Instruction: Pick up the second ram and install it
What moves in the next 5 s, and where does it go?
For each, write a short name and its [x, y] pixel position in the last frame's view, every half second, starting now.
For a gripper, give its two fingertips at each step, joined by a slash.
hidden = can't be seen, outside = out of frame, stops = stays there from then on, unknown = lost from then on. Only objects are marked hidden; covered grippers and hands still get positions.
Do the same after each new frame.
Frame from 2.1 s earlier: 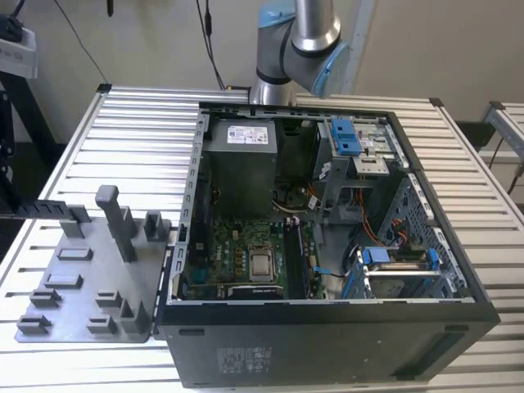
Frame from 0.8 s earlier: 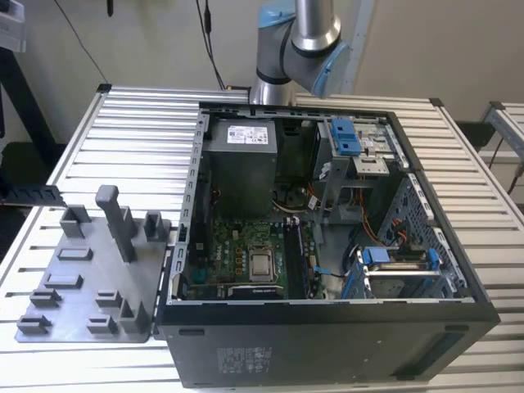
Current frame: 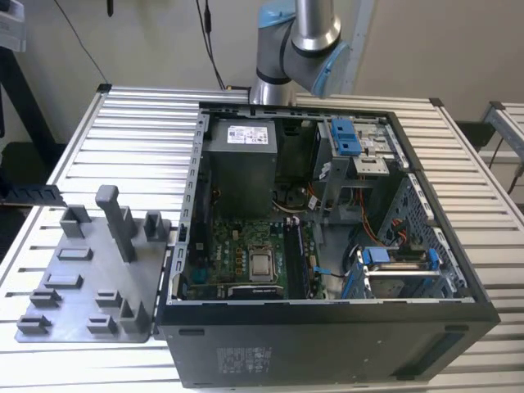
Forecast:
RAM stick: [7, 194] [14, 194] [20, 194] [29, 194] [40, 194] [50, 194] [60, 194] [70, 194] [80, 194] [90, 194] [100, 194]
black robot gripper: outside outside [13, 195]/[15, 191] [20, 195]/[21, 191] [30, 195]/[32, 191] [40, 195]/[42, 191] [51, 195]/[53, 191] [62, 195]/[63, 191] [72, 195]/[74, 191] [83, 195]/[84, 191] [92, 195]/[94, 191]

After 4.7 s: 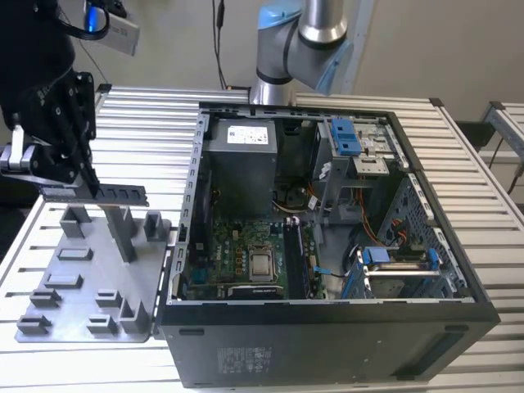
RAM stick: [94, 194] [103, 194] [112, 194] [121, 194] [129, 194] [138, 194] [147, 194] [157, 193] [167, 193] [178, 193] [191, 193]
black robot gripper: [87, 195]/[88, 191] [96, 195]/[98, 191] [106, 195]/[107, 191] [115, 195]/[117, 191] [124, 195]/[125, 191] [132, 195]/[133, 191] [141, 195]/[143, 191] [152, 195]/[154, 191] [164, 195]/[165, 191] [175, 195]/[177, 191] [187, 195]/[189, 191]

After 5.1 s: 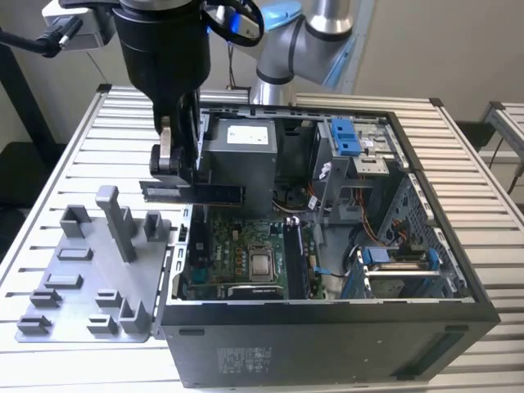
RAM stick: [193, 193] [206, 193] [217, 193] [228, 193] [239, 193] [251, 193] [261, 193] [272, 193] [283, 193] [293, 193] [302, 193]
black robot gripper: [190, 195]/[192, 191] [203, 195]/[204, 191] [215, 195]/[216, 191] [228, 195]/[228, 191] [240, 195]/[240, 191] [252, 195]/[252, 191] [263, 195]/[263, 191] [275, 195]/[275, 191] [286, 195]/[285, 191] [296, 195]/[296, 191] [306, 195]/[305, 191]

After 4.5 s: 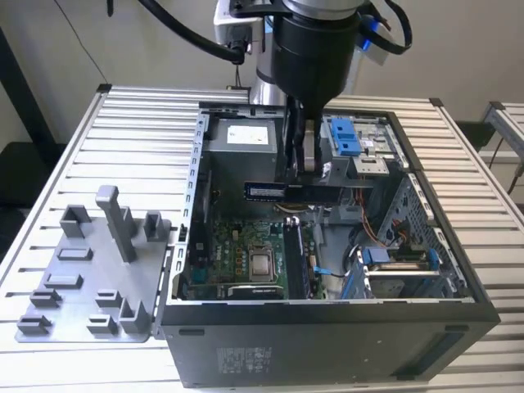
RAM stick: [293, 193] [302, 193] [311, 193] [320, 193] [327, 193] [327, 193] [327, 193] [327, 189] [325, 184] [324, 178] [322, 171]
black robot gripper: [296, 195]/[296, 191] [306, 195]/[305, 191] [316, 195]/[315, 191] [325, 195]/[324, 191] [332, 195]/[331, 191] [332, 195]/[331, 191] [332, 194]/[331, 190] [331, 191]/[331, 187] [330, 185]/[329, 181] [328, 179]/[327, 175] [326, 172]/[325, 168]

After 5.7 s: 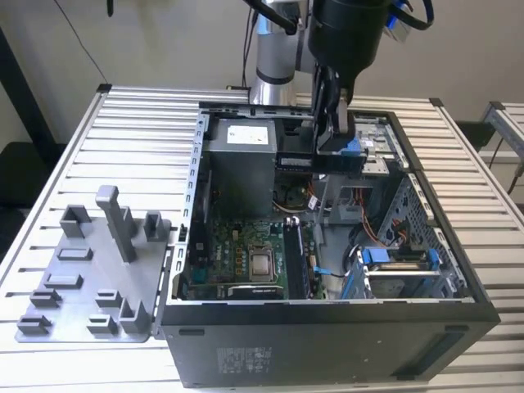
RAM stick: [320, 163] [319, 158] [318, 154] [317, 149] [316, 147] stops
black robot gripper: [323, 164]/[323, 160] [322, 159]/[322, 155] [321, 154]/[320, 150] [319, 150]/[318, 146] [319, 148]/[318, 144] [318, 146]/[317, 142] stops

